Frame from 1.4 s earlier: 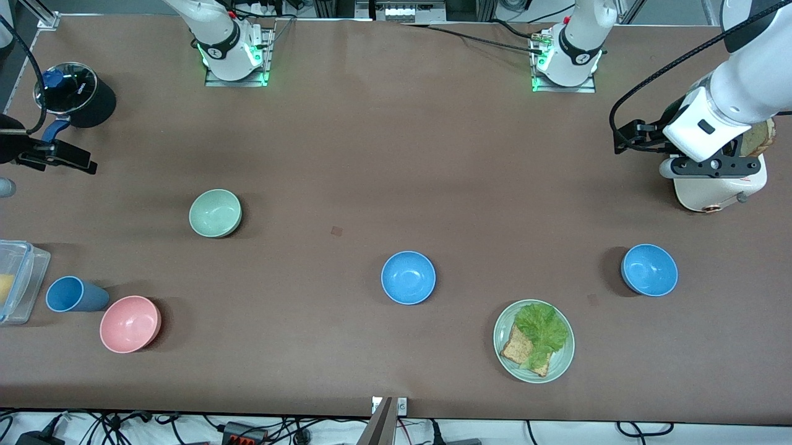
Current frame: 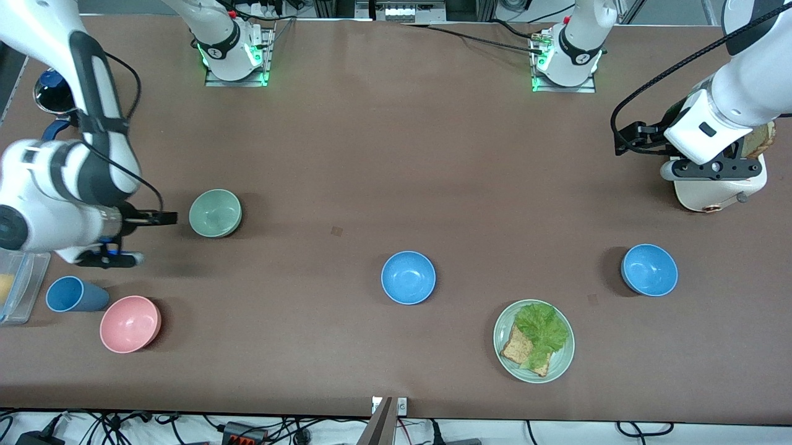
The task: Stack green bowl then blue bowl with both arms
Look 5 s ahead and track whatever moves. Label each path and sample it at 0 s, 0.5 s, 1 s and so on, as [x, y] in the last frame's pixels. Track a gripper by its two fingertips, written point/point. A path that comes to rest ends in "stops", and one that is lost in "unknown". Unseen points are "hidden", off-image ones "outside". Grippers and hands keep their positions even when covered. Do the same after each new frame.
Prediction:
green bowl: [215, 213] [215, 213] [215, 213] [226, 207] [313, 188] [397, 173] [413, 169] stops
blue bowl: [650, 269] [650, 269] [650, 269] [650, 269] [650, 269] [650, 269] [645, 257] [630, 240] [606, 214] [557, 176] [477, 164]
robot's left gripper: [618, 151]/[664, 151] [618, 156]/[664, 155] [636, 196]/[679, 192] [649, 242]/[686, 245] [655, 254]/[689, 260] [650, 257]/[677, 261] [662, 258]/[667, 259] [650, 246]/[652, 247] [629, 218]/[631, 218] [579, 173]/[581, 173] [492, 159]/[494, 159]
robot's right gripper: [137, 215]/[174, 216] [165, 211]/[198, 212] [183, 201]/[201, 202] [199, 203]/[201, 203] [280, 194]/[282, 193] [375, 174]/[377, 174] [390, 164]/[392, 164] [363, 178]/[386, 178] [259, 218]/[299, 222] [193, 233]/[233, 243] [101, 238]/[142, 245]

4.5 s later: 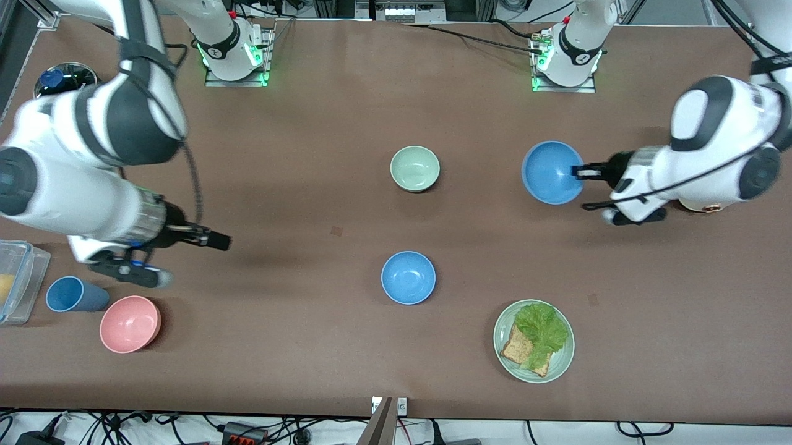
blue bowl: [552, 172] [469, 163] [433, 159] [419, 159] [416, 161] stops
robot's left gripper: [572, 171]/[574, 171] [488, 159]/[489, 158] [453, 156]/[454, 156] [441, 155]/[443, 155] [439, 158]/[440, 157] [435, 160]/[445, 159] [458, 168]/[480, 163] [505, 183]/[536, 179] [566, 201]/[605, 204] [615, 195]/[657, 193] [626, 167]/[671, 165]
robot's right gripper: [185, 233]/[225, 244] [93, 238]/[135, 244] [46, 222]/[92, 225] [48, 201]/[95, 204] [60, 181]/[106, 183] [60, 179]/[106, 181] [59, 172]/[105, 174] stops

